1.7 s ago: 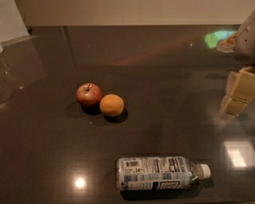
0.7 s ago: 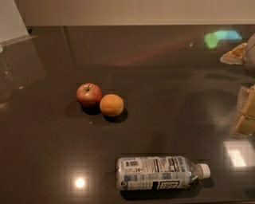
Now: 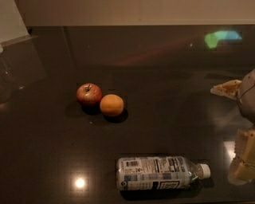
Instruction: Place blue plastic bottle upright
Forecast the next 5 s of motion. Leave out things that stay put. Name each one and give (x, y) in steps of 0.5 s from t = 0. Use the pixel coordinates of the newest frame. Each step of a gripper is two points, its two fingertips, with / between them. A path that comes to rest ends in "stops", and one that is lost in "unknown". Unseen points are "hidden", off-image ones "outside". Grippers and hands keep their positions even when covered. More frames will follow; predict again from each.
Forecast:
plastic bottle with blue and white label: (161, 173) (161, 173) (161, 173) (161, 172) (161, 171) (161, 169) (161, 161) (160, 143) (165, 117) (174, 91) (182, 66)
robot gripper: (211, 91)/(232, 182) (197, 106)/(210, 198) (185, 116)/(194, 202) (177, 124)/(182, 202) (173, 133)/(176, 195) (168, 142)/(170, 188) (167, 141)/(168, 177) (166, 126)/(169, 159) (169, 99)/(178, 129) (175, 73)/(191, 100) (181, 47)/(203, 71)

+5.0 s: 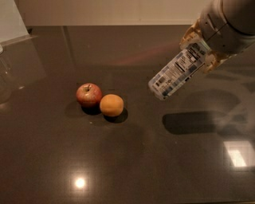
plastic bottle with blue and white label: (182, 66) (186, 62) (188, 56) (188, 55) (184, 59) (180, 65) (176, 68) (174, 69) (174, 73) (174, 77) (174, 76)
robot gripper: (181, 47)/(203, 71) (183, 42)/(206, 65) (184, 35)/(208, 57) (182, 35)/(207, 54) (177, 43)/(200, 57) (171, 52)/(191, 61) (167, 58)/(184, 60) (163, 63)/(180, 60) (161, 70)/(177, 62) (161, 75)/(177, 65) (161, 71)/(177, 64)

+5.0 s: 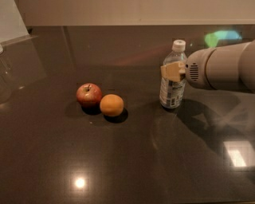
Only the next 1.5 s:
robot gripper: (161, 71)/(177, 64) (162, 63)/(178, 60) (155, 63)/(179, 57) (149, 65)/(180, 55)

